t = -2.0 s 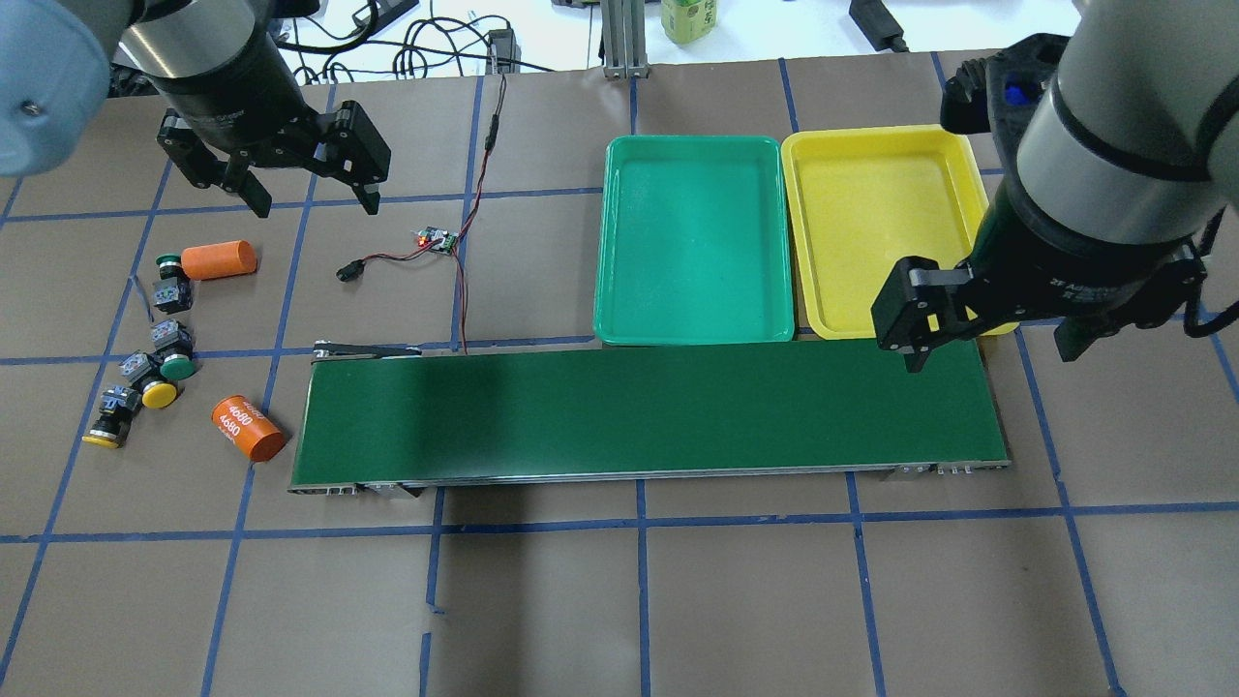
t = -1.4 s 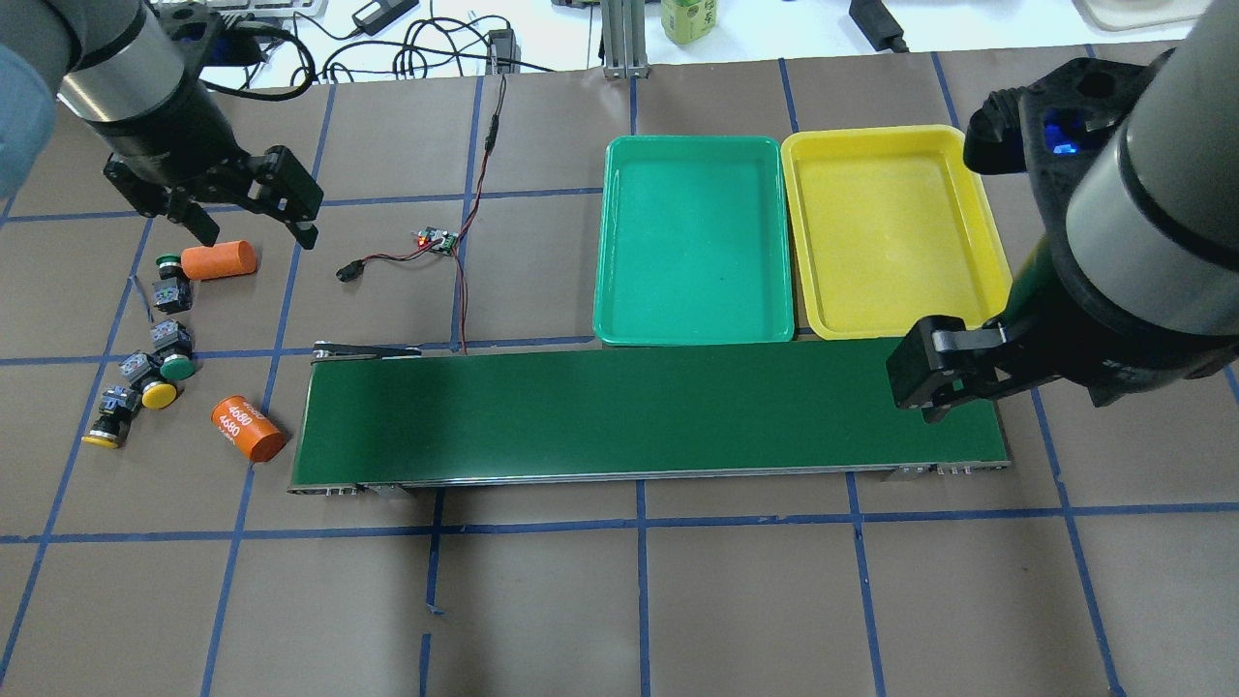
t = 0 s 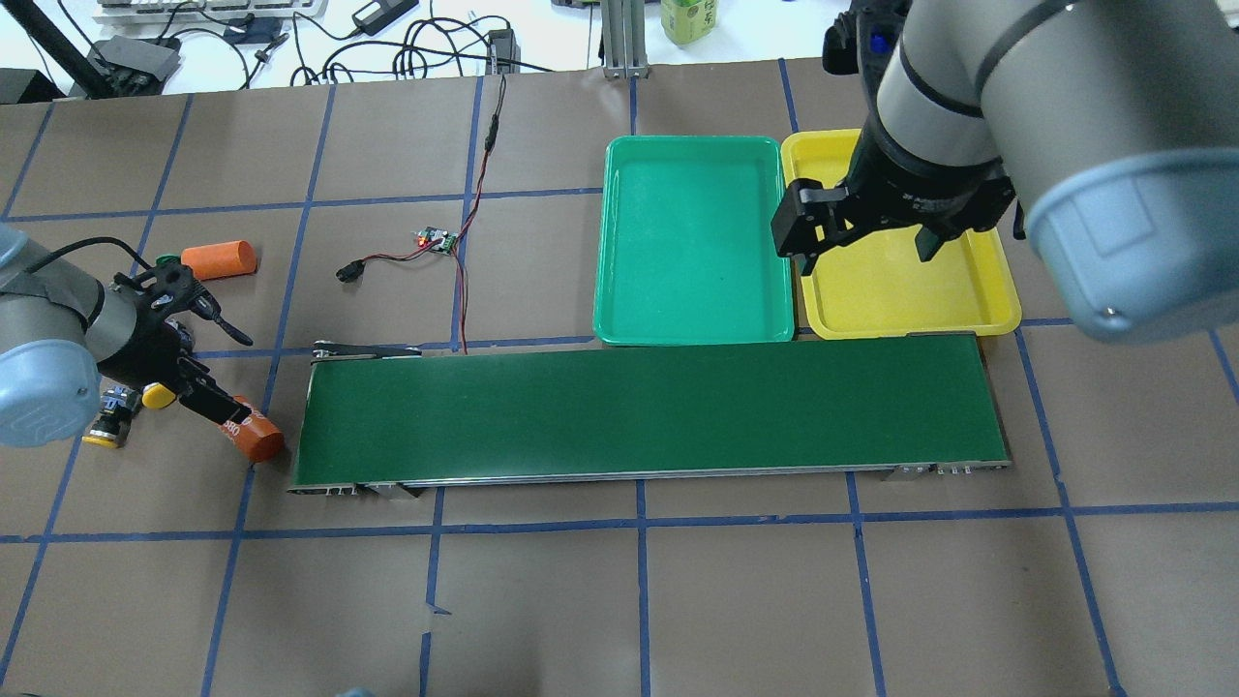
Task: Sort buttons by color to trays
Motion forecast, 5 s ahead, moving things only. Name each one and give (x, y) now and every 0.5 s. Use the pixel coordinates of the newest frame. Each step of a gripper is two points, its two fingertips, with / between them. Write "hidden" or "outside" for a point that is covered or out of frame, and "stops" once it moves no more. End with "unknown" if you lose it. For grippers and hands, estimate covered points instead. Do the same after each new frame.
orange cylinder labeled 4680: (248, 428) (251, 429) (255, 431) (257, 432) (232, 416) (231, 404) (299, 401) (358, 403) (376, 407) (388, 408) (401, 408)
robot's left gripper: (206, 377)/(245, 415) (221, 398)/(263, 428) (229, 410)/(270, 439) (231, 415)/(272, 445) (215, 403)/(256, 430) (188, 392)/(248, 402) (276, 398)/(344, 389) (328, 407)/(397, 391) (285, 367)/(360, 352) (159, 368)/(230, 356) (80, 387)/(146, 385)
robot's right gripper: (808, 263)/(915, 252) (842, 369)/(962, 358) (868, 326)/(991, 316) (826, 304)/(935, 299) (839, 277)/(947, 274) (866, 225)/(976, 226) (867, 226)/(977, 225) (862, 194)/(970, 192) (862, 188)/(970, 187) (859, 196)/(966, 195) (856, 196)/(962, 196)

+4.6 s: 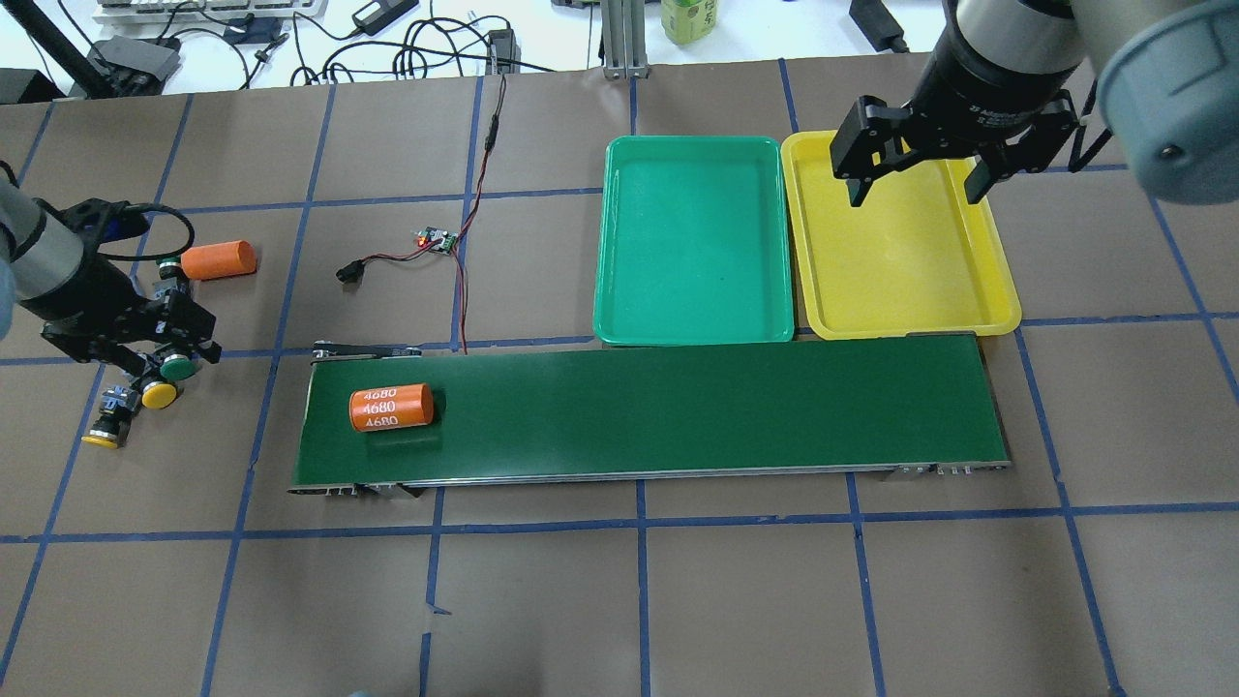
orange cylinder labeled 4680: (391, 409) (405, 408) (419, 407) (429, 407) (444, 406) (456, 405) (470, 405) (482, 405) (493, 405) (505, 405) (521, 403)
yellow push button: (112, 416) (112, 416) (112, 416) (112, 416) (98, 403) (126, 383) (263, 381) (348, 396) (378, 409) (397, 410) (412, 410)
robot's left gripper: (123, 374)/(193, 364) (80, 392)/(144, 392) (80, 405)/(138, 412) (85, 402)/(136, 413) (102, 400)/(123, 405) (130, 378)/(152, 382) (274, 371)/(298, 371) (350, 391)/(375, 389) (355, 404)/(394, 401) (300, 360)/(375, 353) (180, 350)/(251, 346)
robot's right gripper: (857, 196)/(964, 195) (856, 197)/(962, 196) (856, 197)/(962, 197) (856, 198)/(962, 198) (854, 201)/(960, 200) (851, 206)/(955, 205) (848, 212)/(951, 211) (846, 220)/(948, 218) (843, 241)/(945, 240) (840, 266)/(939, 265) (845, 267)/(944, 265)

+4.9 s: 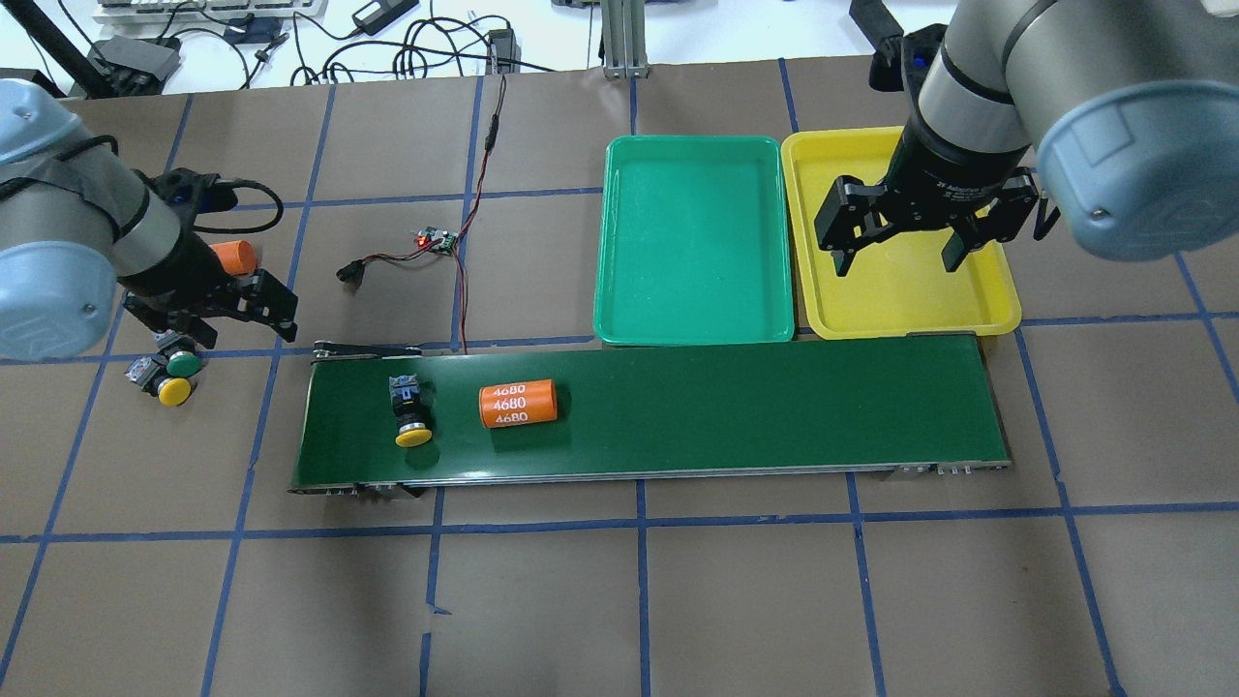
orange cylinder labeled 4680: (519, 403) (531, 403) (546, 403) (562, 403) (576, 403) (591, 401) (609, 401) (623, 401) (636, 400) (656, 399) (670, 399)
yellow push button: (410, 410) (422, 410) (437, 410) (453, 410) (467, 410) (482, 409) (499, 409) (511, 409) (524, 408) (544, 407) (558, 407)
yellow push button: (161, 379) (161, 379) (161, 379) (161, 379) (160, 379) (157, 376) (157, 371) (204, 365) (269, 363) (377, 393) (403, 412)
robot's left gripper: (201, 346)/(273, 340) (107, 369)/(163, 383) (124, 368)/(163, 399) (134, 371)/(170, 402) (127, 363)/(166, 393) (129, 363)/(169, 393) (129, 363)/(163, 388) (154, 368)/(199, 384) (272, 365)/(331, 367) (346, 399)/(407, 387) (350, 402)/(424, 386)

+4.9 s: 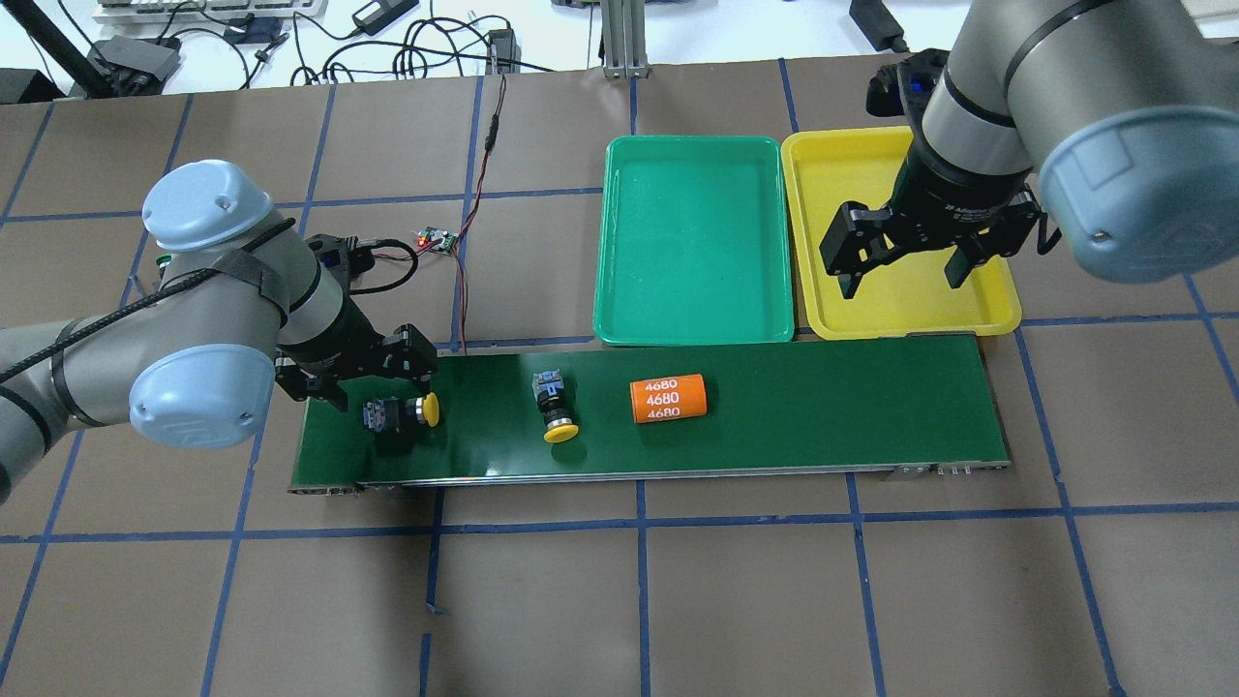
orange cylinder labeled 4680: (668, 399) (683, 399) (699, 398) (715, 397) (731, 396) (747, 395) (762, 395) (776, 394) (787, 393) (805, 393) (821, 391)
yellow push button: (556, 407) (569, 407) (585, 406) (601, 404) (616, 404) (630, 402) (645, 401) (661, 401) (673, 401) (689, 401) (705, 399)
yellow push button: (401, 412) (416, 407) (432, 407) (448, 406) (463, 405) (477, 405) (492, 405) (507, 404) (518, 403) (536, 403) (552, 401)
robot's left gripper: (352, 404)/(424, 388) (316, 364)/(391, 349) (197, 320)/(263, 326) (147, 319)/(189, 352) (140, 330)/(166, 373) (149, 328)/(174, 370) (149, 321)/(173, 363) (152, 322)/(176, 364) (143, 314)/(168, 355) (149, 323)/(177, 360) (153, 325)/(184, 358)

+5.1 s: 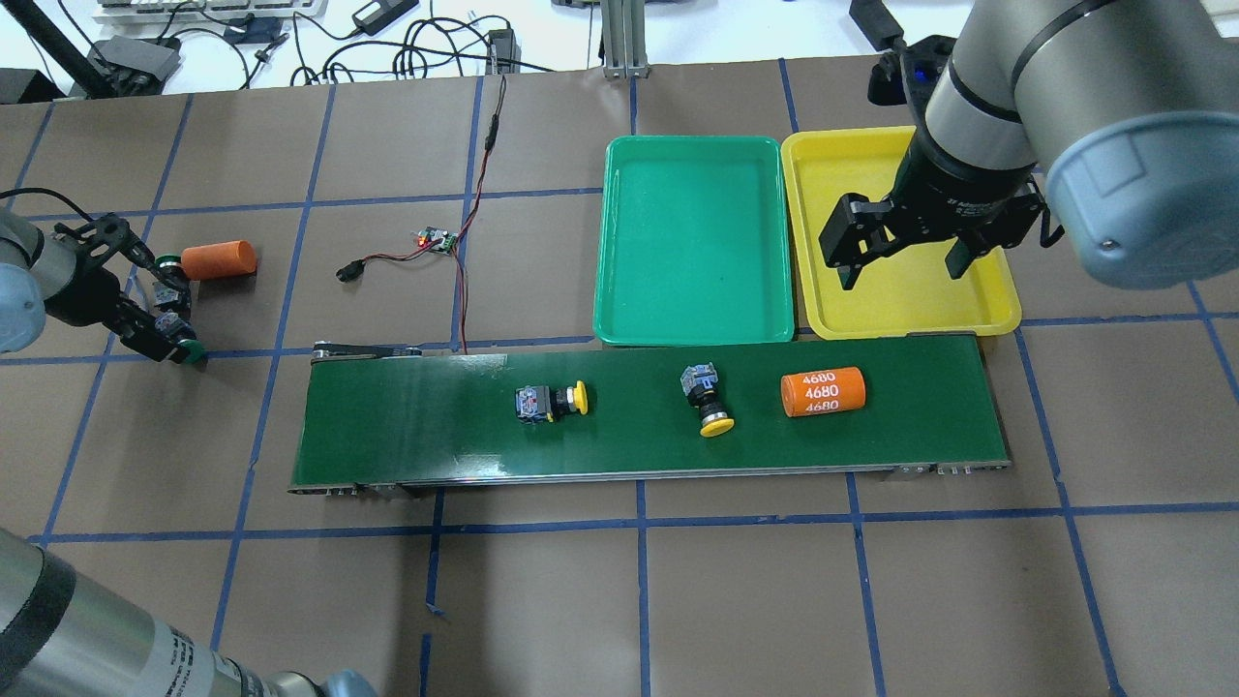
orange cylinder labeled 4680: (823, 391) (837, 391) (852, 389) (868, 389) (882, 389) hidden hidden (930, 385) (943, 385) (956, 384) (970, 383)
yellow push button: (707, 399) (720, 399) (736, 397) (750, 397) (766, 397) (781, 397) (794, 394) (815, 357) (870, 260) (860, 237) (841, 257)
yellow push button: (554, 401) (566, 401) (581, 401) (595, 401) (609, 400) (622, 399) (638, 399) (652, 397) (667, 397) (680, 397) (693, 395)
green push button: (178, 341) (183, 346) (235, 339) (330, 362) (384, 385) (424, 409) (441, 409) (455, 409) (470, 408) (482, 407) (496, 407)
robot's left gripper: (155, 326)/(184, 357) (163, 342)/(194, 363) (207, 348)/(256, 353) (301, 376)/(360, 364) (371, 402)/(431, 384) (380, 412)/(454, 389) (326, 324)/(402, 307) (213, 236)/(286, 225) (182, 227)/(248, 216) (172, 240)/(234, 232) (180, 243)/(240, 234)
robot's right gripper: (848, 279)/(947, 271) (835, 284)/(934, 273) (819, 285)/(916, 275) (780, 329)/(867, 327) (748, 375)/(828, 369) (743, 394)/(818, 386) (765, 389)/(805, 383) (785, 361)/(812, 357) (866, 248)/(895, 246) (859, 220)/(886, 218) (829, 257)/(853, 255)

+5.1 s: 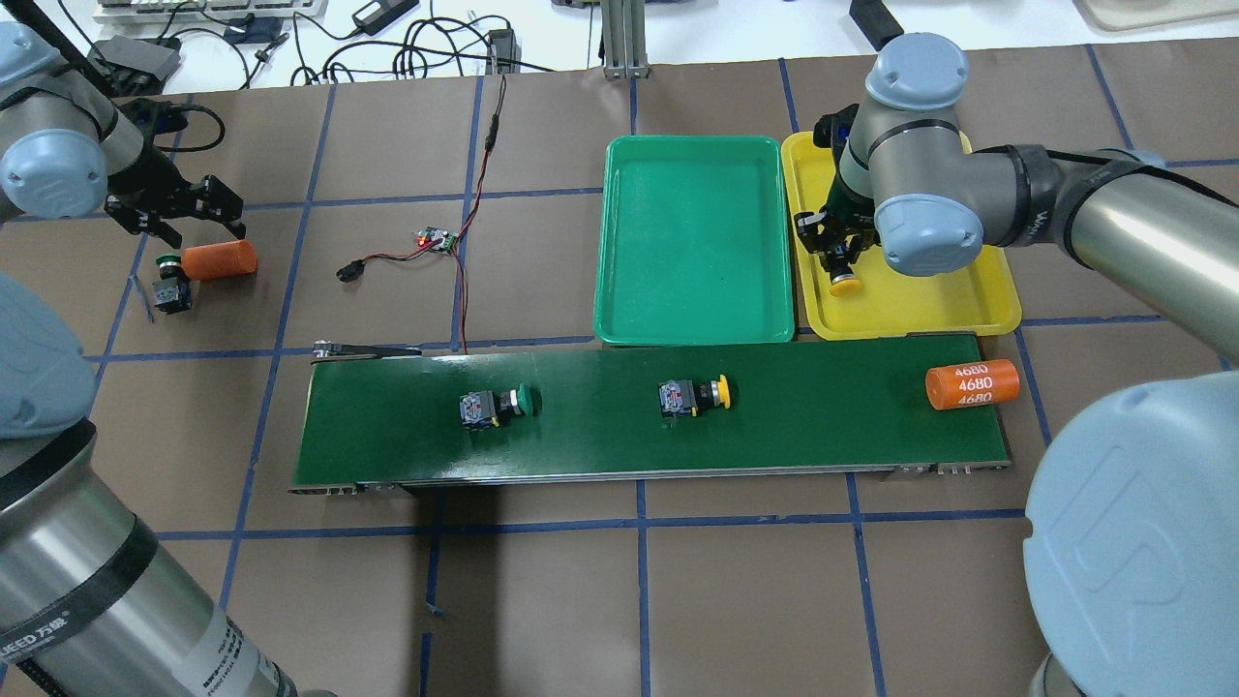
orange cylinder labeled 4680: (972, 383) (985, 383) hidden hidden hidden hidden hidden hidden hidden (1063, 387) (1063, 387)
yellow push button: (695, 395) (710, 395) (723, 395) (738, 394) (750, 393) (766, 393) (781, 393) (791, 394) (807, 373) (874, 291) (958, 271)
green push button: (498, 407) (511, 406) (525, 405) (538, 405) (549, 405) (564, 405) (578, 403) (592, 403) (606, 403) (621, 403) (633, 401)
plain orange cylinder: (219, 259) (219, 259) (219, 259) (220, 258) (222, 256) (274, 281) (351, 365) (402, 402) (426, 409) (439, 407) (451, 407)
robot's left gripper: (183, 243)/(242, 234) (185, 247)/(243, 238) (181, 252)/(240, 244) (190, 262)/(248, 253) (195, 258)/(250, 251) (244, 280)/(306, 279) (324, 374)/(390, 375) (371, 402)/(440, 402) (359, 373)/(434, 370) (237, 283)/(309, 277) (144, 257)/(210, 256)
robot's right gripper: (828, 258)/(855, 256) (823, 251)/(894, 241) (851, 355)/(905, 304) (879, 422)/(881, 346) (879, 417)/(863, 343) (858, 421)/(845, 349) (816, 431)/(806, 357) (809, 430)/(801, 362) (823, 400)/(820, 372) (888, 309)/(889, 283) (979, 286)/(977, 262)

